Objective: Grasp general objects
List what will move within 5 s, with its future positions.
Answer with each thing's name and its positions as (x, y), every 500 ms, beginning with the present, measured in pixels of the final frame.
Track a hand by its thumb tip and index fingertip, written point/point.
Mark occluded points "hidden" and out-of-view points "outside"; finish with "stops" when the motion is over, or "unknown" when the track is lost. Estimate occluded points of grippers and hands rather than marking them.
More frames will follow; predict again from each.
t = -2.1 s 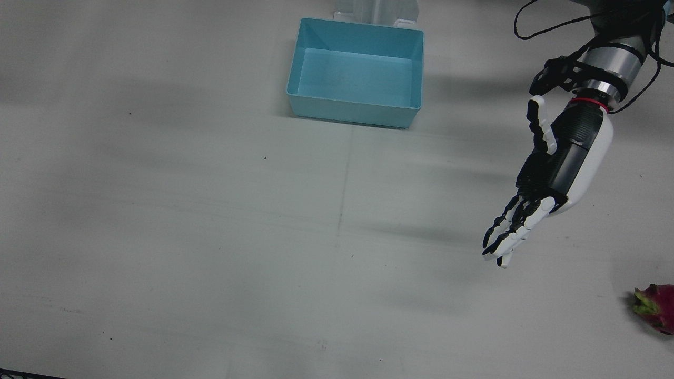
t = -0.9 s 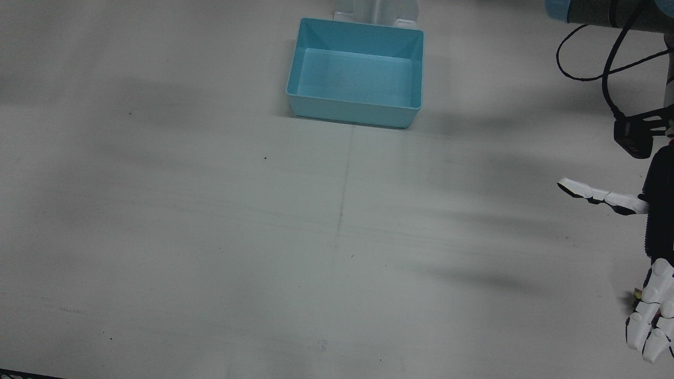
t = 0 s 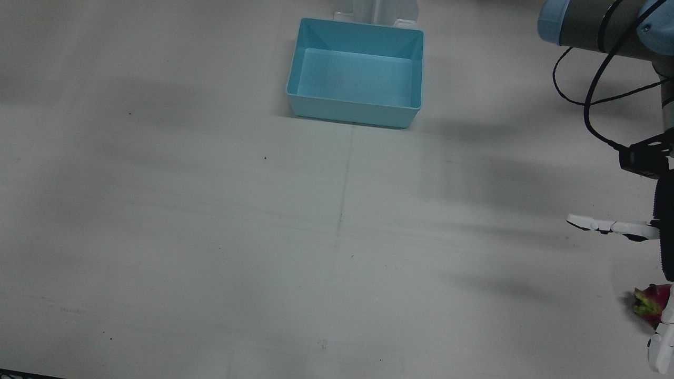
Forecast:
pink dragon fruit: (660, 308) (660, 308) (660, 308) (660, 308) (660, 308) (660, 308) (660, 308) (660, 308) (662, 305) (665, 297) (655, 277)
five-fingered robot hand: (568, 218)/(655, 370) (587, 238)/(667, 373) (598, 255)/(673, 375) (596, 267)/(670, 373) (595, 278)/(668, 371) (614, 277)/(673, 366) (616, 275)/(673, 365) (620, 274)/(673, 362) (625, 278)/(673, 353) (631, 289)/(673, 336) (635, 296)/(673, 326)

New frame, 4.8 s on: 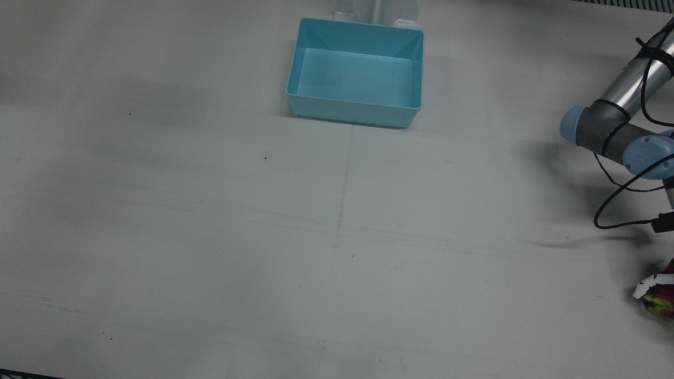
pink dragon fruit: (668, 293) (636, 253) (610, 222) (609, 227) stops
five-fingered robot hand: (635, 296)/(673, 326) outside outside outside (626, 243)/(673, 308) (634, 222)/(673, 306) (618, 211)/(663, 302) (597, 203)/(648, 299) (594, 198)/(643, 294) (594, 194)/(640, 288) (595, 191)/(637, 283)

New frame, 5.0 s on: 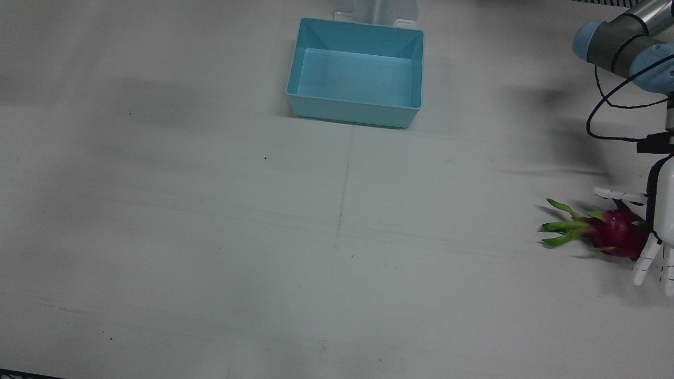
pink dragon fruit: (610, 232) (610, 232) (610, 231) (611, 230) (612, 229) (615, 229) (625, 230) (635, 231) (634, 228) (590, 212) (546, 196)
five-fingered robot hand: (595, 191)/(637, 283) (593, 194)/(632, 283) (591, 197)/(629, 280) (594, 197)/(630, 270) (596, 198)/(632, 260) (600, 198)/(635, 252) (612, 197)/(648, 255) (623, 197)/(661, 257) (625, 192)/(659, 257) (593, 169)/(600, 248) (561, 147)/(541, 239)

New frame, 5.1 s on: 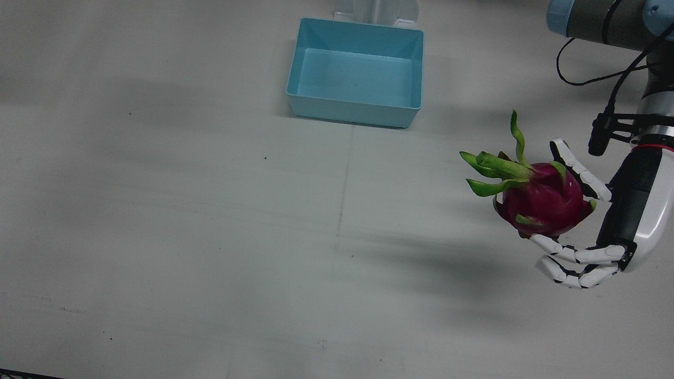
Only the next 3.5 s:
pink dragon fruit: (537, 193) (472, 126) (407, 58) (366, 23) (342, 8) (339, 21) (341, 41) (343, 61)
five-fingered robot hand: (555, 142)/(530, 237) (496, 84)/(457, 163) (437, 26)/(385, 89) (397, 2)/(342, 47) (370, 0)/(319, 24) (362, 0)/(306, 29) (358, 0)/(295, 41) (355, 0)/(283, 52)

